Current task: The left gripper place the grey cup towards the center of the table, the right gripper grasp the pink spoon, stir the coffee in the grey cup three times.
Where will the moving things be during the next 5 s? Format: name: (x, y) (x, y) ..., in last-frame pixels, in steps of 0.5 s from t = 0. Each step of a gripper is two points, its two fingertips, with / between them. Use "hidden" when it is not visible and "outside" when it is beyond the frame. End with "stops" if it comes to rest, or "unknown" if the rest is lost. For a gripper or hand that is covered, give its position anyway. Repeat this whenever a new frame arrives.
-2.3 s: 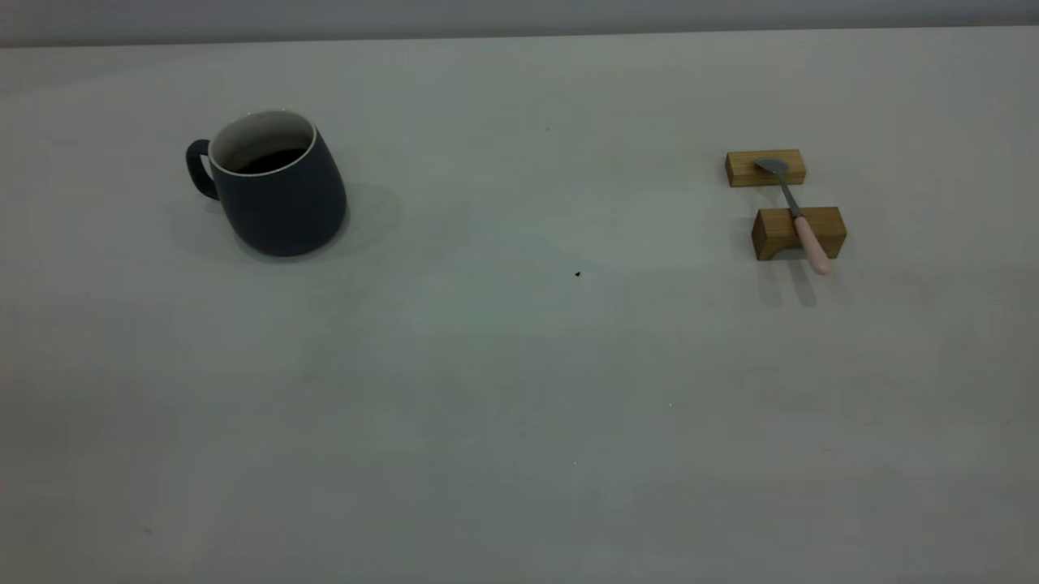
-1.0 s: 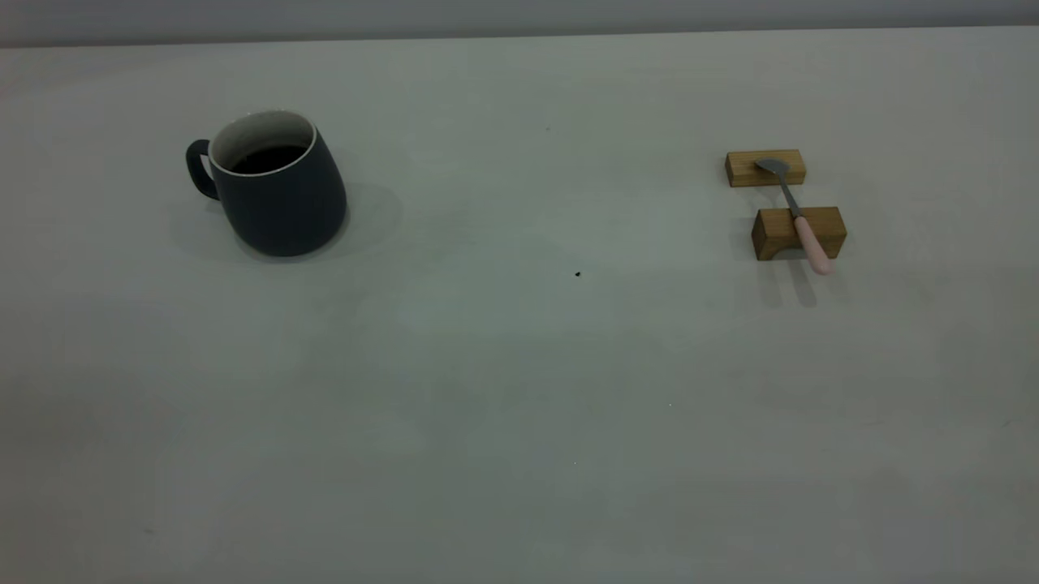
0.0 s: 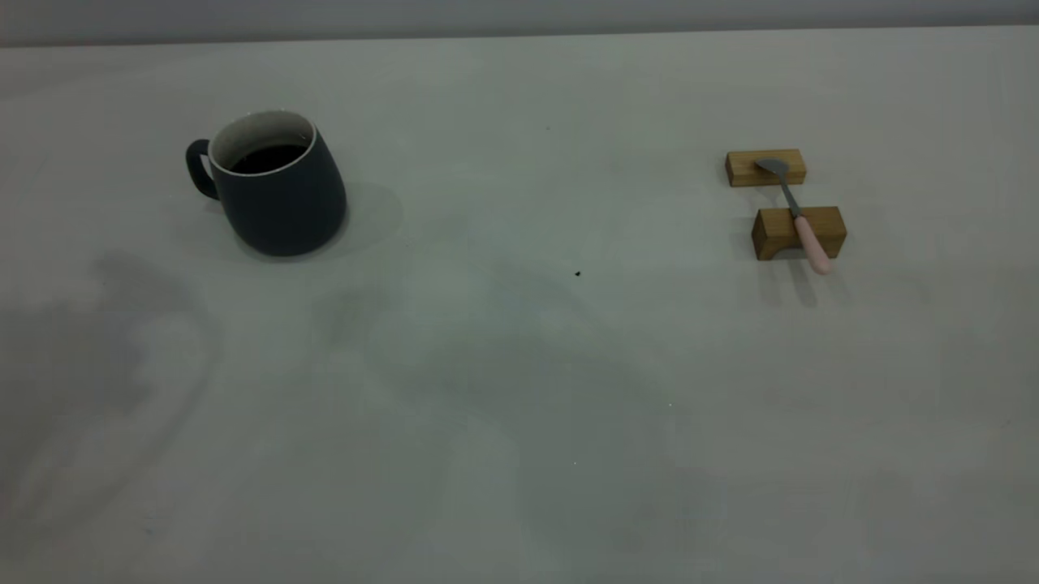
dark grey cup: (273, 183) (273, 183) (273, 183) (276, 184) (350, 191) (424, 198) (466, 200) (486, 202) stops
robot's left gripper: outside (96, 71)/(118, 118) (178, 93)/(166, 144) (222, 140)/(207, 180) (283, 157)/(276, 173) (377, 161)/(368, 178) (434, 157)/(427, 175) (447, 164)/(440, 182) (451, 164)/(439, 193) (416, 94)/(395, 139) outside

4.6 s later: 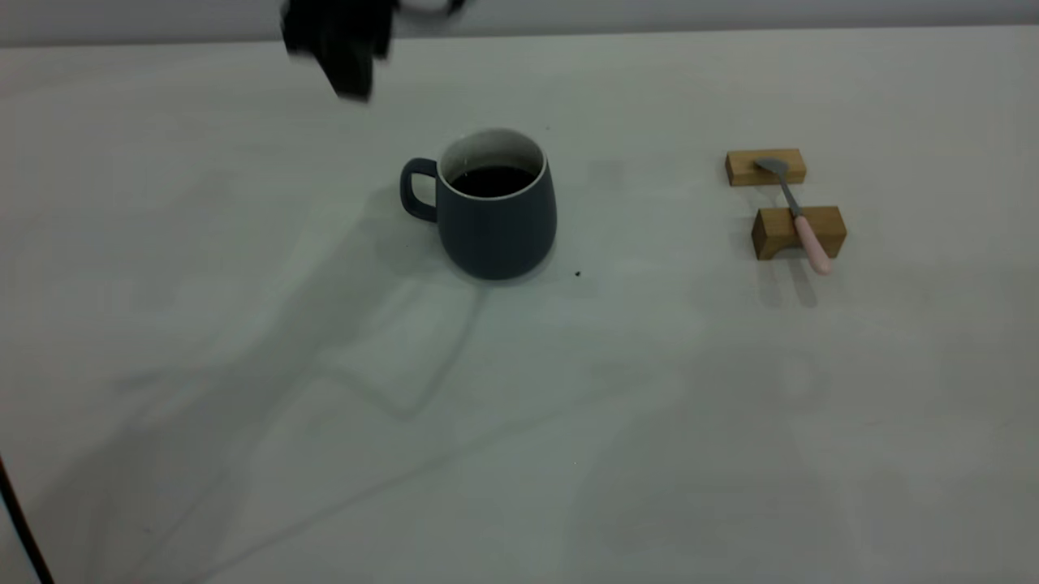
robot's left gripper: (393, 43)/(376, 91) outside outside outside stops
robot's right gripper: outside outside outside outside outside outside outside outside outside outside (1037, 167)/outside

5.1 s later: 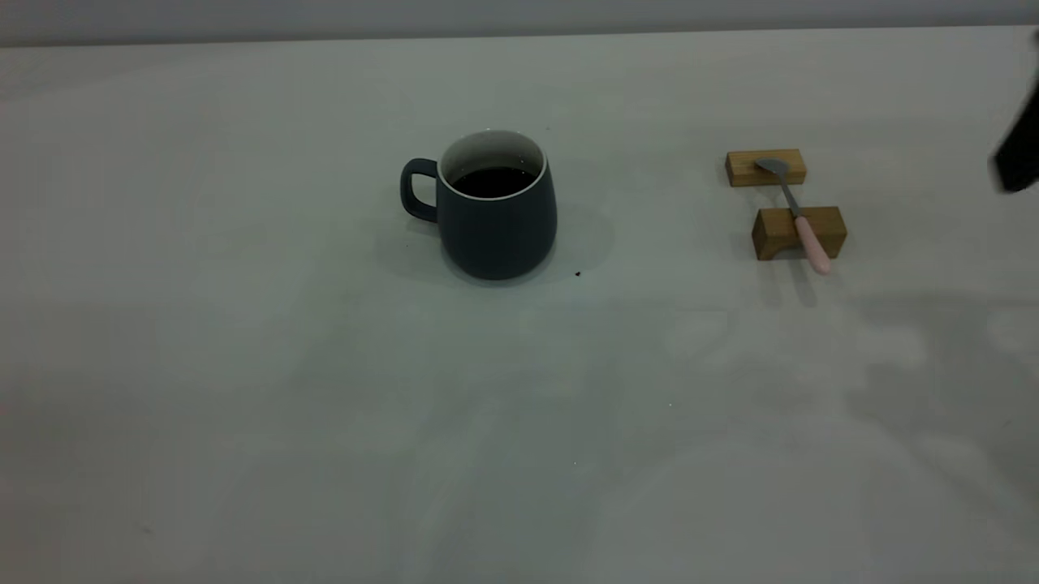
pink-handled spoon: (797, 216) (797, 216) (797, 216) (800, 213) (760, 152) (652, 12) (572, 3) (494, 50) (466, 92) (457, 129) (447, 140)
robot's right gripper: (1000, 186)/outside (828, 247)/(909, 237) (787, 260)/(855, 248) (794, 283)/(841, 272) (823, 187)/(836, 185) (621, 37)/(636, 50) outside outside/(415, 13) (397, 41)/(396, 58) (392, 86)/(391, 101) (382, 94)/(380, 107)

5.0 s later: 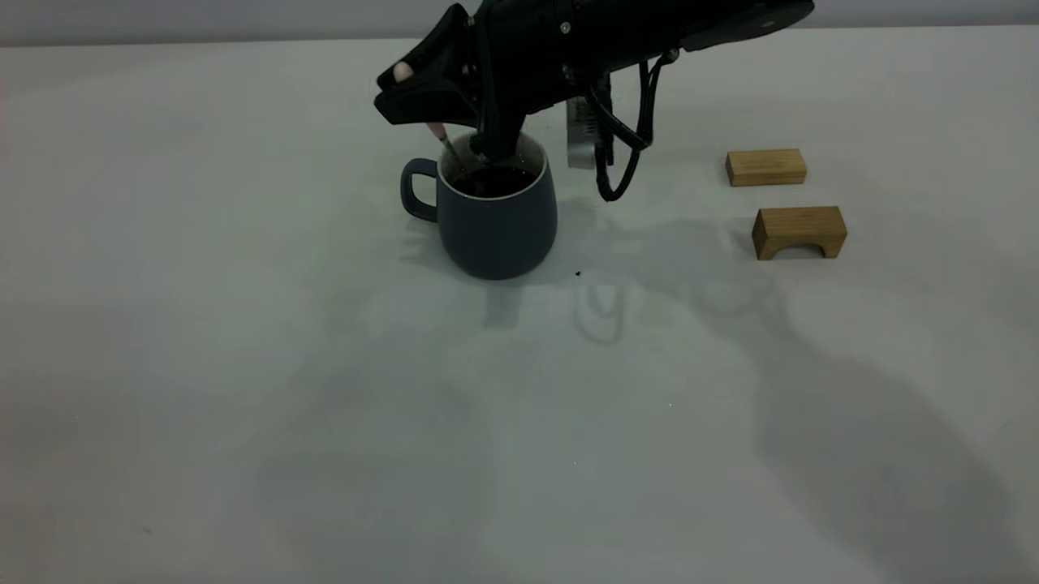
pink-handled spoon: (446, 141) (481, 141) (482, 123) (460, 139) (459, 144) (488, 169) (474, 169) (474, 169) (461, 185) stops
robot's right gripper: (385, 94)/(383, 107) (434, 99)/(432, 109) (424, 74)/(423, 88) (439, 111)/(437, 120) (413, 98)/(412, 111) (434, 129)/(437, 143) (423, 127)/(426, 141) (423, 127)/(426, 141) (423, 131)/(444, 189) outside/(480, 60) outside

